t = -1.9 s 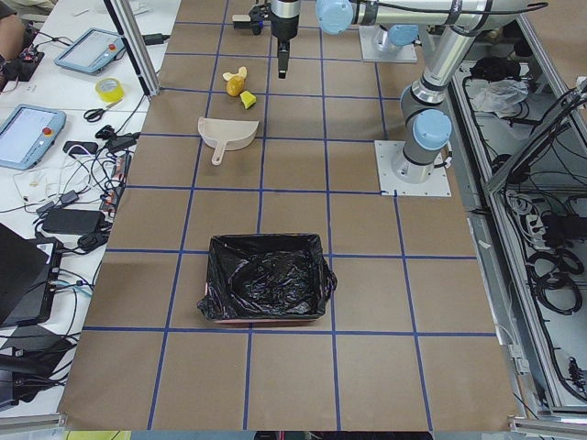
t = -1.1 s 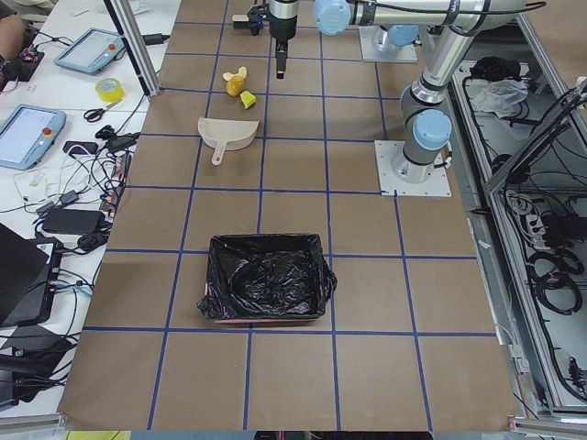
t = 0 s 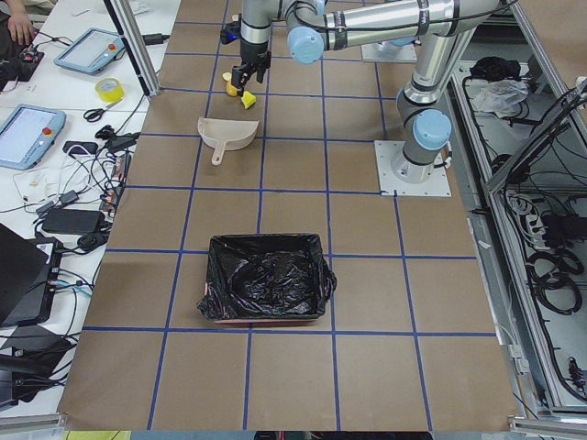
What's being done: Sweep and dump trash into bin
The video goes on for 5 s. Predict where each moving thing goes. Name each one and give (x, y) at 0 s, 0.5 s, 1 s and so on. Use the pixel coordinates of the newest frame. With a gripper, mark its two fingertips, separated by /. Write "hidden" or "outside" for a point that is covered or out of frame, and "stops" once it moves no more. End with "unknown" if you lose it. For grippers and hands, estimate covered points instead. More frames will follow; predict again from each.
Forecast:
robot's left gripper: (240, 97)/(258, 84) (227, 118)/(251, 112) (212, 138)/(239, 138) (202, 154)/(227, 155) (205, 158)/(228, 158) (211, 158)/(232, 158) (213, 158)/(231, 158) (214, 157)/(231, 157) (220, 157)/(229, 157) stops
robot's right gripper: outside outside outside (276, 13)/(275, 2) (278, 21)/(277, 10) (282, 21)/(281, 11) (282, 21)/(282, 12) (283, 20)/(282, 15) (282, 18)/(282, 14) (278, 16)/(278, 12) (273, 22)/(274, 18)

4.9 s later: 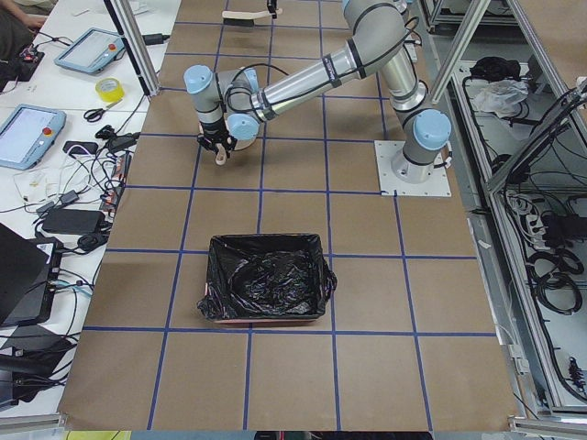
hand brush with black bristles: (246, 17) (246, 28) (245, 38) (245, 49) (246, 56) (248, 63) (250, 70) (251, 77) (252, 81) hidden hidden
robot's right gripper: (274, 20)/(275, 16) (270, 32)/(270, 28) (267, 48)/(268, 44) (272, 55)/(273, 51) (274, 63)/(276, 59) (276, 70)/(278, 66) (277, 76)/(278, 72) (280, 83)/(282, 79) (277, 92)/(280, 88) (275, 106)/(277, 102) (271, 115)/(273, 112)

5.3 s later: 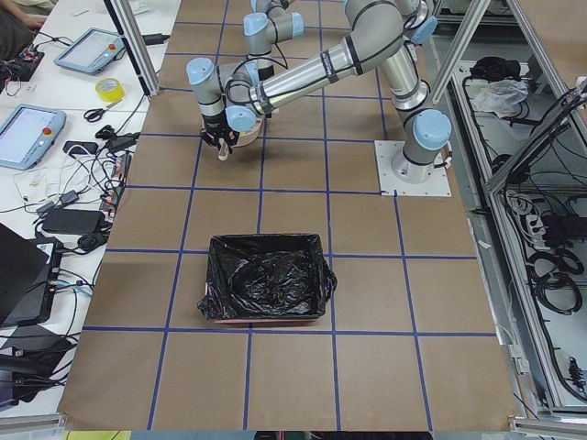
beige dustpan: (233, 130) (233, 130) (232, 130) (232, 131) (231, 138) (244, 166) (256, 194) (269, 223) (268, 260) (263, 281) (261, 288)
hand brush with black bristles: hidden hidden hidden (238, 63) (227, 26) (230, 21) (232, 16) (235, 12) (238, 13) (240, 15) (242, 16)
orange-brown potato: hidden hidden hidden hidden (229, 134) (238, 163) (248, 191) (258, 220) (253, 259) (246, 278) (245, 281)
yellow sponge piece: hidden hidden hidden hidden hidden hidden hidden (278, 217) (274, 260) (269, 284) (268, 290)
pale curved bread piece: hidden hidden hidden hidden (230, 125) (241, 152) (251, 179) (261, 207) (258, 248) (255, 269) (256, 271)
robot's left gripper: (222, 153)/(231, 153) (222, 153)/(230, 153) (222, 153)/(230, 153) (221, 154)/(229, 153) (217, 161)/(226, 161) (219, 176)/(229, 177) (228, 211)/(238, 214) (235, 254)/(246, 258) (226, 292)/(235, 299) (212, 306)/(221, 316) (206, 304)/(214, 314)
robot's right gripper: (269, 119)/(272, 116) (269, 119)/(271, 116) (271, 104)/(273, 100) (263, 68)/(265, 64) (258, 25)/(259, 22) (260, 8)/(261, 5) (261, 9)/(261, 6) (263, 11)/(264, 8) (265, 12)/(265, 9) (268, 14)/(268, 11) (269, 15)/(269, 11)

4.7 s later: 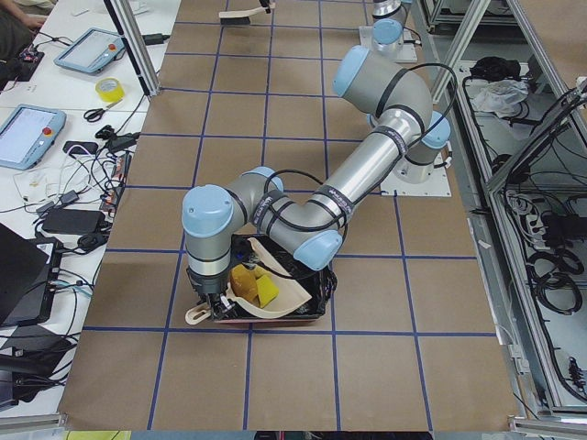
beige dustpan: (260, 288) (262, 289) (264, 289) (268, 285) (270, 283) (270, 282) (270, 279) (265, 262) (245, 210) (235, 182) (225, 154)
orange-brown potato: (243, 282) (246, 280) (250, 278) (259, 274) (270, 272) (283, 271) (294, 270) stops
yellow sponge piece: (266, 291) (269, 290) (272, 289) (280, 285) hidden hidden hidden (291, 291) stops
pale curved bread piece: (254, 273) (257, 269) (261, 266) (267, 260) (276, 257) (287, 257) (296, 257) stops
robot's left gripper: (207, 308)/(216, 317) (207, 303)/(214, 313) (212, 297)/(220, 306) (220, 288)/(228, 297) (221, 283)/(228, 293) (224, 281)/(231, 290) (223, 278)/(231, 287) (215, 266)/(223, 275) (198, 222)/(207, 230) (190, 169)/(199, 175) (198, 148)/(207, 151)
robot's right gripper: (268, 15)/(269, 12) (270, 15)/(270, 12) (272, 14)/(272, 11) (274, 15)/(274, 11) (275, 14)/(275, 11) (276, 15)/(276, 12) (276, 16)/(277, 12) (276, 17)/(277, 11) (275, 16)/(275, 8) (269, 1)/outside outside

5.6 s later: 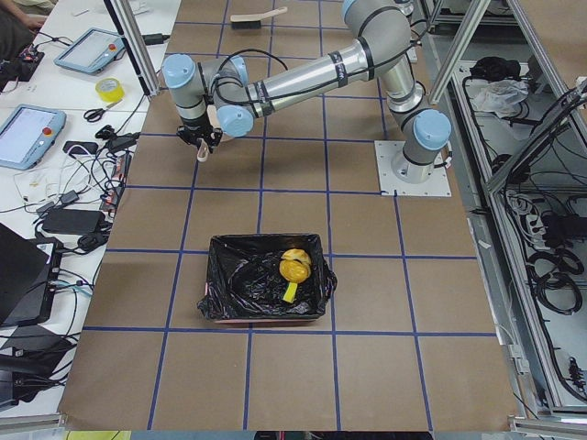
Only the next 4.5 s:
beige dustpan: (214, 124) (219, 131) (222, 136) stops
robot's left gripper: (202, 151)/(211, 152) (207, 155)/(216, 155) (210, 161)/(219, 161) (212, 162)/(221, 161) (209, 161)/(225, 161) (203, 147)/(227, 145) (211, 112)/(236, 107) (235, 82)/(259, 72) (258, 64)/(275, 50) (271, 65)/(280, 48)

